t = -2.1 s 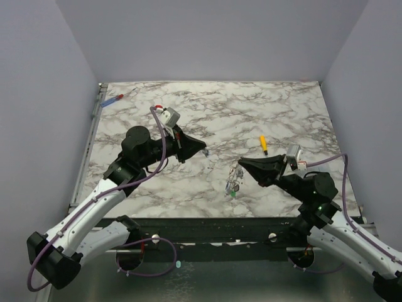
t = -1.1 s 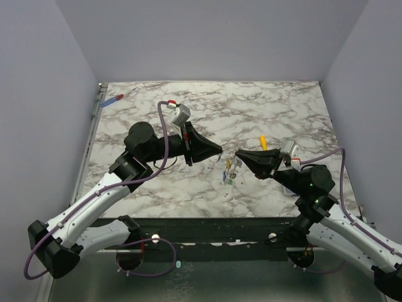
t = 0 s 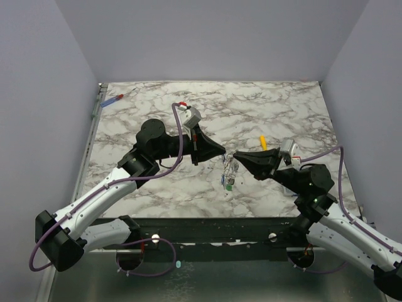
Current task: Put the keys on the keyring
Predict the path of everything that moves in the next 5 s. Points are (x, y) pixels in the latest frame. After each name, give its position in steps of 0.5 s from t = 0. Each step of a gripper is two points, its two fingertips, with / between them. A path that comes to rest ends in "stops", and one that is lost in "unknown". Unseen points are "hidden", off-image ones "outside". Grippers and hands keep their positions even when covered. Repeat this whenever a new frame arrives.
robot's left gripper: (226, 150)/(226, 150) (227, 151)/(227, 151) (230, 152)/(230, 152) (231, 152)/(231, 152) (231, 151)/(231, 151) (231, 150)/(231, 150) (232, 151)/(232, 151) (232, 149)/(232, 149) (232, 147)/(232, 147) (231, 148)/(231, 148) (226, 140)/(233, 152)

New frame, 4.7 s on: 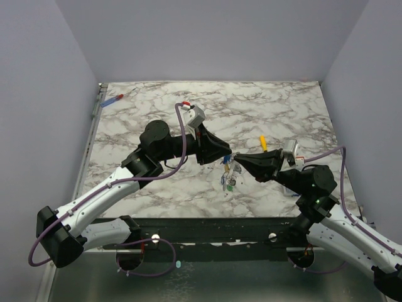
blue-tagged key: (227, 159) (227, 162) (229, 164) (236, 167) (238, 169) (235, 169) (235, 169) (234, 168) (235, 166) stops
keyring with bunch of keys: (230, 173) (230, 176) (232, 176) (239, 179) (242, 181) (238, 180) (238, 180) (239, 180) (238, 177) stops
robot's left gripper: (230, 145)/(232, 150) (223, 140)/(230, 153) (222, 138)/(227, 149) (225, 138)/(230, 150) (227, 133)/(228, 149) (236, 144)/(235, 153) (240, 149)/(239, 156) (241, 149)/(240, 156) (242, 149)/(241, 156) (242, 149)/(241, 157) (241, 153)/(241, 153)
robot's right gripper: (236, 155)/(236, 155) (236, 156)/(236, 156) (239, 157)/(239, 157) (250, 160)/(250, 160) (249, 162)/(249, 162) (247, 161)/(247, 161) (246, 161)/(246, 161) (245, 159)/(245, 159) (245, 157)/(245, 157) (245, 155)/(245, 155) (244, 153)/(244, 153)

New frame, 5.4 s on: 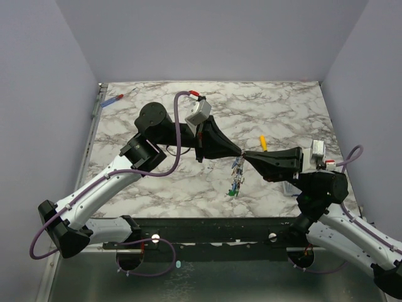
blue-tagged key: (236, 163) (236, 157) (231, 157) (228, 158) (225, 159) (224, 163) (223, 166) (224, 168) (225, 169) stops
keyring with bunch of keys: (237, 176) (237, 169) (234, 169) (231, 168) (228, 167) (227, 171) (226, 176) (227, 177) (229, 177) (230, 178) (232, 176)
robot's left gripper: (242, 152)/(242, 152) (240, 148)/(240, 148) (237, 148)/(237, 148) (235, 148)/(235, 148) (231, 148)/(231, 148) (226, 146)/(226, 146) (226, 142)/(228, 154) (222, 138)/(223, 158) (229, 146)/(229, 159) (235, 150)/(235, 158) (236, 150)/(235, 159)
robot's right gripper: (244, 152)/(244, 152) (241, 147)/(241, 147) (237, 148)/(237, 148) (233, 149)/(233, 148) (230, 149)/(230, 149) (225, 148)/(225, 148) (229, 156)/(229, 156) (230, 162)/(230, 162) (234, 162)/(234, 162) (236, 160)/(236, 160) (239, 156)/(239, 156)

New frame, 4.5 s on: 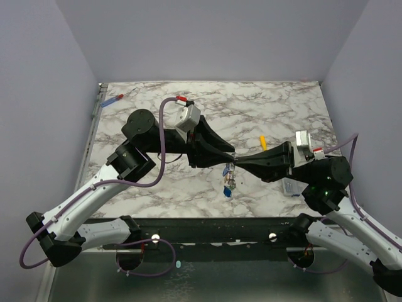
blue-tagged key: (226, 170) (227, 168) (228, 166) (229, 165) (231, 165) (229, 161) (224, 163) (223, 167) stops
robot's left gripper: (235, 150)/(234, 158) (236, 150)/(235, 158) (236, 150)/(236, 156) (237, 153)/(237, 153) (238, 152)/(238, 152) (238, 150)/(238, 150) (232, 154)/(232, 154) (231, 157)/(231, 157) (231, 158)/(231, 158) stops
robot's right gripper: (236, 160)/(236, 160) (239, 156)/(239, 156) (239, 155)/(239, 155) (238, 154)/(238, 154) (240, 157)/(241, 147) (250, 152)/(256, 136) (238, 166)/(241, 154) (233, 169)/(235, 157) (232, 165)/(233, 157) (231, 161)/(231, 157) (229, 160)/(229, 160)

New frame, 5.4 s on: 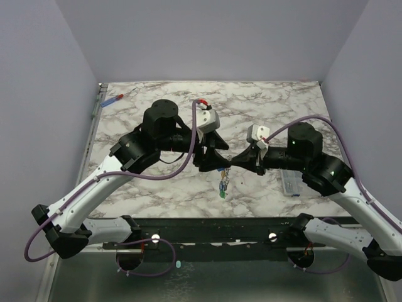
blue-tagged key: (222, 168) (229, 161) (226, 162) (223, 164) (220, 165) (221, 166) (227, 164) (228, 162) (227, 160) stops
keyring with bunch of keys: (225, 180) (234, 176) (230, 178) (225, 179) (222, 181) (224, 181) (228, 178) (230, 178) (229, 176) stops
robot's left gripper: (230, 149)/(232, 165) (224, 138)/(228, 151) (233, 135)/(234, 148) (235, 143)/(235, 153) (236, 148)/(235, 156) (234, 141)/(234, 163) (237, 135)/(238, 157) (239, 137)/(239, 152) (239, 139)/(239, 153) (239, 143)/(239, 152) (238, 145)/(238, 153)
robot's right gripper: (231, 161)/(231, 161) (238, 157)/(238, 157) (236, 160)/(236, 160) (232, 160)/(232, 160) (231, 161)/(231, 160) (232, 161)/(232, 161) (239, 158)/(239, 158) (239, 157)/(239, 157) (237, 155)/(237, 155) stops

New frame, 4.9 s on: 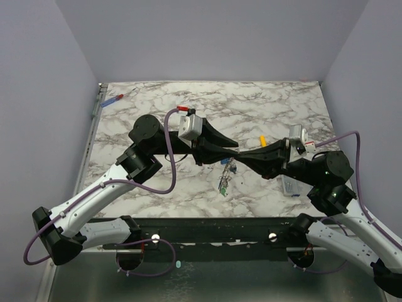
blue-tagged key: (225, 161) (225, 161) (226, 160) (227, 161) (227, 161) (228, 163) (227, 163) (227, 164) (226, 163) (229, 166) (230, 167)
robot's left gripper: (239, 145)/(239, 152) (237, 146)/(237, 153) (238, 150)/(238, 150) (239, 152)/(238, 155) (239, 154)/(239, 154) (240, 154)/(240, 154) (239, 155)/(239, 155) (239, 155)/(239, 155) (240, 155)/(240, 155) (240, 156)/(240, 156) (236, 139)/(237, 163)
robot's right gripper: (237, 154)/(237, 154) (235, 156)/(235, 156) (236, 155)/(236, 155) (235, 158)/(235, 158) (235, 161)/(236, 156) (242, 161)/(246, 145) (238, 163)/(241, 151) (237, 160)/(238, 153) (235, 161)/(236, 154) (235, 158)/(235, 158) (237, 162)/(237, 162)

